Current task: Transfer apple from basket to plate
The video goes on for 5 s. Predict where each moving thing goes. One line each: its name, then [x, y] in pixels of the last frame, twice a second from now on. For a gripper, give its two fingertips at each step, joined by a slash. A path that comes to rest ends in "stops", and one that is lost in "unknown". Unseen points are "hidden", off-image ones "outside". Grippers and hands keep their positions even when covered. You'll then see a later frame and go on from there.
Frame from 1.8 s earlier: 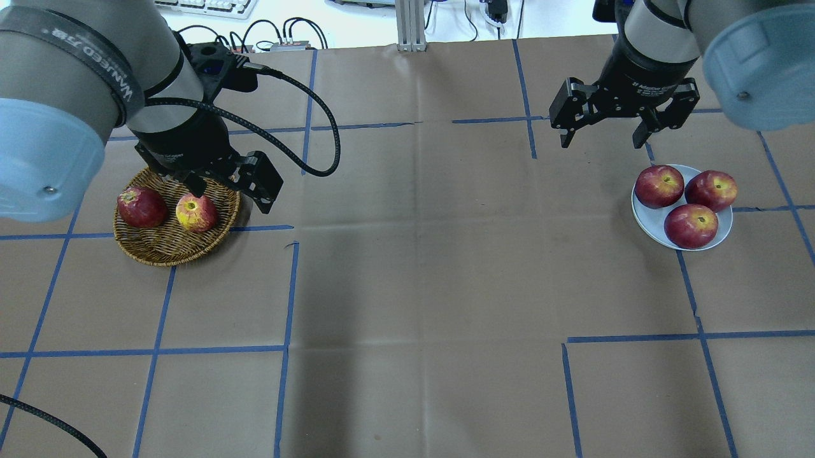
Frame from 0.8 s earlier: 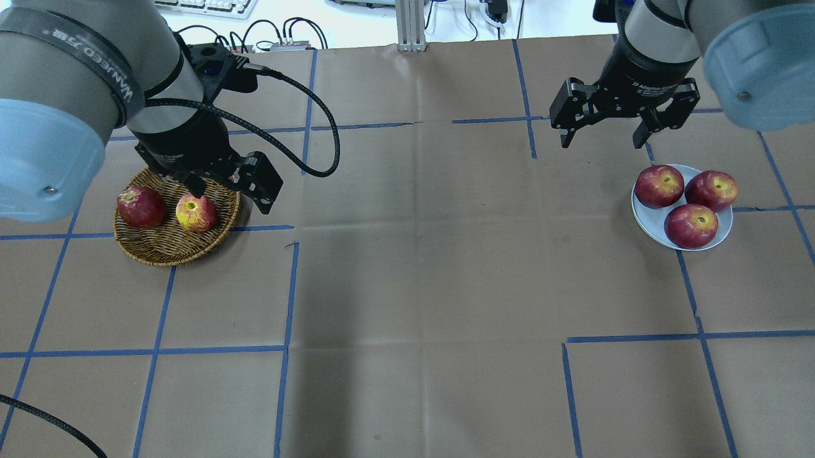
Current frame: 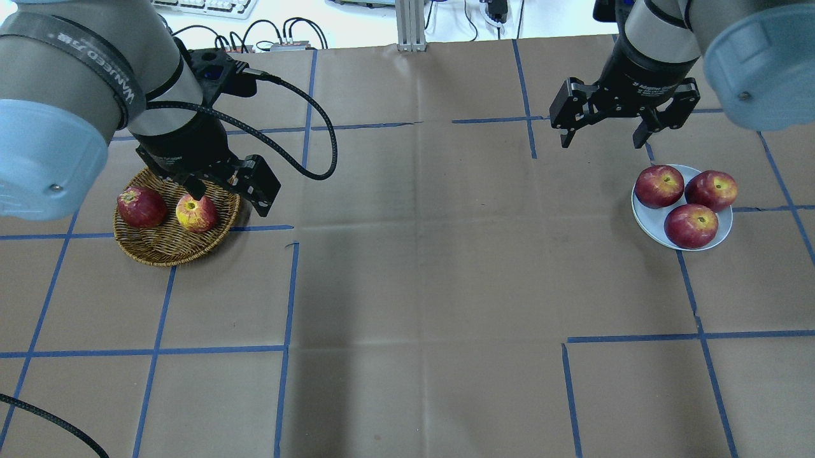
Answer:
red-yellow apple: [196, 212] [196, 212] [196, 212] [196, 212] [196, 212] [196, 212] [196, 212] [196, 212] [191, 196] [266, 184] [357, 183]
robot's left gripper: [204, 196]/[264, 210] [168, 192]/[217, 210] [171, 168]/[206, 194] [174, 161]/[200, 191] [177, 182]/[202, 211] [183, 192]/[207, 220] [187, 199]/[210, 226] [189, 204]/[209, 228] [186, 194]/[202, 211] [242, 172]/[265, 185] [361, 179]/[386, 188]

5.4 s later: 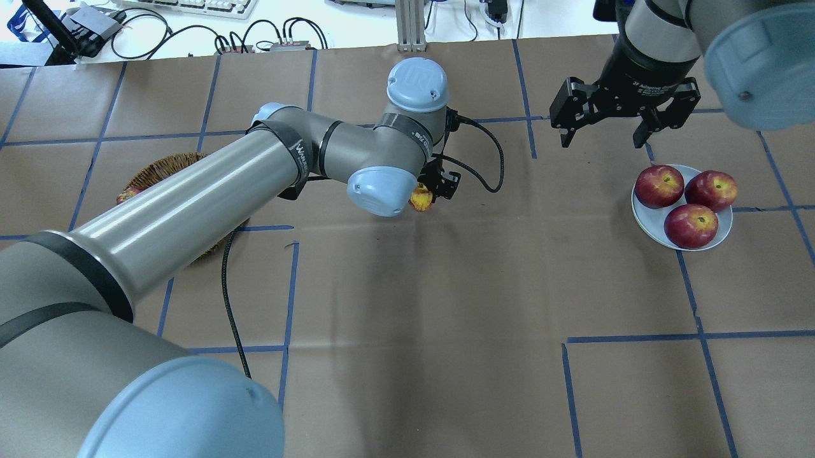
robot's left gripper: [406, 190]/[431, 198] [407, 199]/[432, 207] [405, 205]/[429, 213] [403, 207]/[428, 215] [367, 181]/[412, 194] [280, 154]/[337, 167] [227, 156]/[289, 168] [200, 166]/[262, 176] stops
robot's right gripper: [567, 141]/[633, 142] [567, 141]/[633, 142] [567, 141]/[633, 142] [567, 141]/[633, 142] [567, 141]/[633, 142] [566, 141]/[633, 142] [554, 138]/[620, 139] [435, 124]/[492, 123] [420, 138]/[475, 137] [394, 167]/[442, 165] [399, 193]/[444, 191]

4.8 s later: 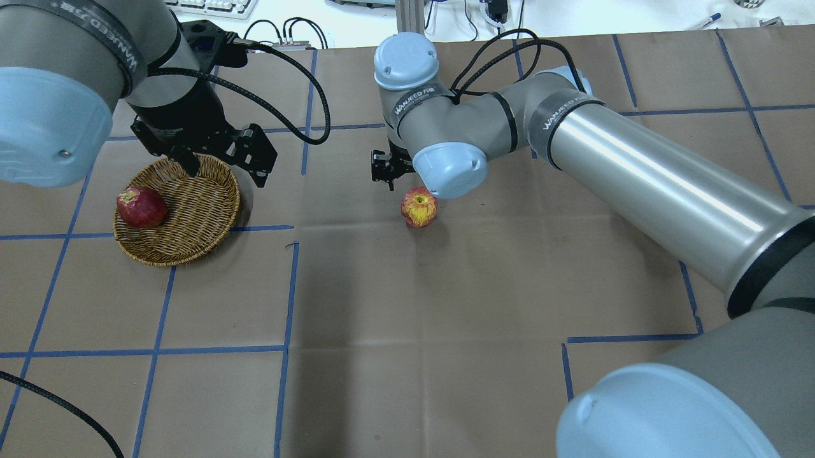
red-yellow apple: [419, 207] [419, 207] [422, 203] [432, 189] [498, 147] [608, 130] [649, 151] [689, 172] [703, 184] stops
robot's right gripper: [396, 185]/[442, 183] [402, 202]/[445, 200] [403, 206]/[444, 205] [412, 189]/[440, 188] [477, 141]/[509, 141] [605, 127]/[639, 124] [688, 156]/[719, 151] [685, 176]/[715, 171] [683, 180]/[720, 174] [694, 164]/[743, 156] [693, 136]/[750, 131]

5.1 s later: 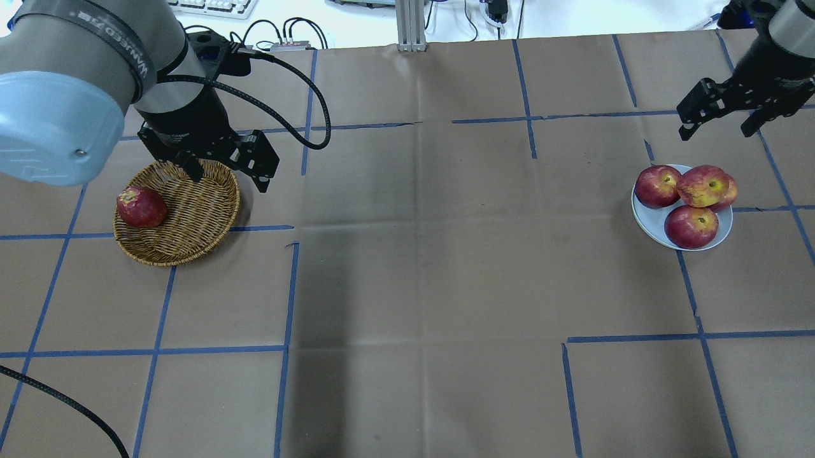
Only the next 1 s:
robot's right gripper: [684, 134]/[743, 131] [614, 139]/[681, 140] [580, 142]/[650, 145]

